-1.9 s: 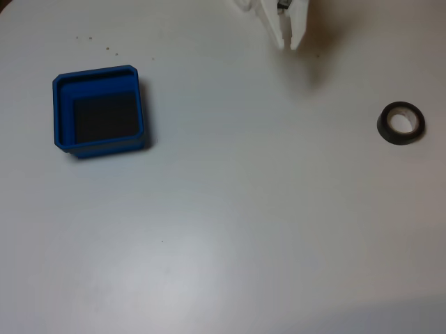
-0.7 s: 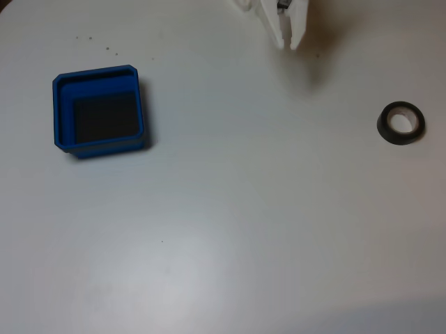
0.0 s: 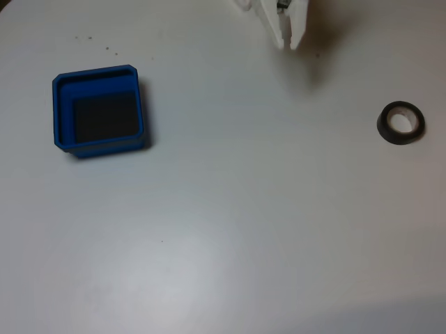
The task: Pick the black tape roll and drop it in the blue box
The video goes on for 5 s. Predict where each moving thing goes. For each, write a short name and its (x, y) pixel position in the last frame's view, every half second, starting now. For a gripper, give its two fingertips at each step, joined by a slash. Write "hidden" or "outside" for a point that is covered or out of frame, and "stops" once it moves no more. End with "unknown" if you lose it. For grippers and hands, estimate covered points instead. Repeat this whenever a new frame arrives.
white robot gripper: (282, 48)/(293, 49) (300, 62)/(311, 61) (318, 67)/(328, 65) (329, 74)/(339, 70) (337, 71)/(347, 67) (351, 74)/(360, 69) (362, 78)/(371, 72) (368, 92)/(377, 86) (375, 100)/(383, 94) (374, 107)/(382, 101) (382, 103)/(390, 97)

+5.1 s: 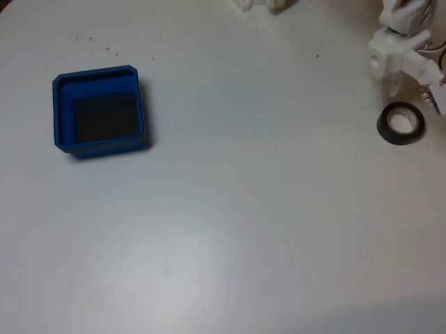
black tape roll: (401, 123) (401, 123) (401, 123) (401, 123) (401, 123) (401, 123) (399, 122) (397, 119) (397, 119) (392, 116) (392, 116)
white robot gripper: (384, 102)/(392, 95) (387, 100)/(407, 93) (381, 108)/(402, 101) (375, 116)/(397, 109) (373, 122)/(395, 115) (374, 125)/(397, 118) (370, 126)/(392, 120) (367, 126)/(389, 120) (368, 126)/(389, 120) (368, 127)/(382, 119) (368, 127)/(382, 119)

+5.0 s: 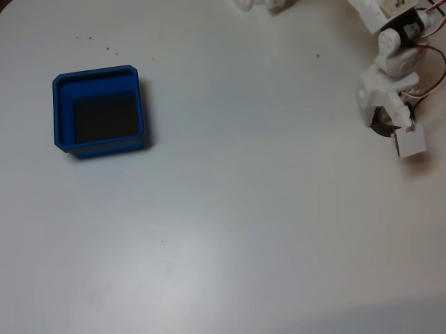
black tape roll: (392, 116) (388, 111) (385, 112) (295, 111) (205, 110) (140, 108) (113, 104) (102, 108) (104, 118) (109, 120) (110, 123)
white robot gripper: (368, 127)/(382, 119) (365, 118)/(379, 111) (361, 115)/(376, 110) (273, 108)/(286, 108) (185, 101)/(196, 106) (123, 94)/(131, 102) (99, 87)/(106, 95) (89, 91)/(95, 98) (91, 100)/(98, 109) (96, 104)/(103, 112) (96, 104)/(106, 115)

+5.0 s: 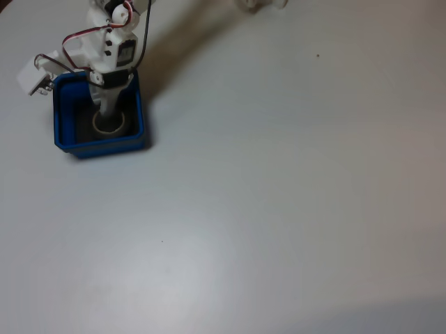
white robot gripper: (96, 104)/(106, 115) (89, 98)/(95, 106) (70, 49)/(78, 56) (187, 91)/(200, 93) (279, 103)/(295, 102) (303, 85)/(316, 84) (293, 66)/(305, 65) (282, 48)/(294, 47) (277, 58)/(288, 56) (280, 68)/(288, 67) (289, 53)/(301, 50)

